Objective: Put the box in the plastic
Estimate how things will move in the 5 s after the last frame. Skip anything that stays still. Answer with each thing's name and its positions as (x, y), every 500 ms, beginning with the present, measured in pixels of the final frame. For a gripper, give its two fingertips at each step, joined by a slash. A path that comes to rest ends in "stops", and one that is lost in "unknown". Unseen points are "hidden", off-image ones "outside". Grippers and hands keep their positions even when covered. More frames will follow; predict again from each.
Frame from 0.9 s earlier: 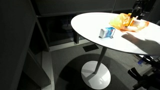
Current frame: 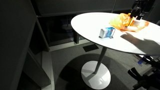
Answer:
blue and white box: (107, 33) (107, 33) (107, 33) (107, 33) (107, 33) (106, 31) (111, 22) (125, 13) (133, 13) (141, 13) (146, 14)
gripper: (132, 17)/(138, 20) (125, 17)/(131, 20) (115, 21)/(124, 25) (110, 23)/(120, 27) (106, 26)/(115, 31) (106, 28)/(111, 31) (113, 19)/(118, 21) (129, 11)/(133, 12) (142, 10)/(145, 12) (150, 11)/(152, 12) (150, 11)/(153, 12)

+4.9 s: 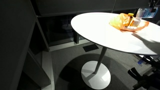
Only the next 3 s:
blue and white box: (147, 13) (143, 15) (139, 16) (135, 17) (131, 19) (127, 24) (127, 24)
gripper: (151, 11)/(153, 12) (148, 13)/(151, 14) (142, 14)/(144, 15) (138, 15)/(140, 16) (134, 14)/(136, 15) (131, 12)/(135, 15) (131, 10)/(135, 13)

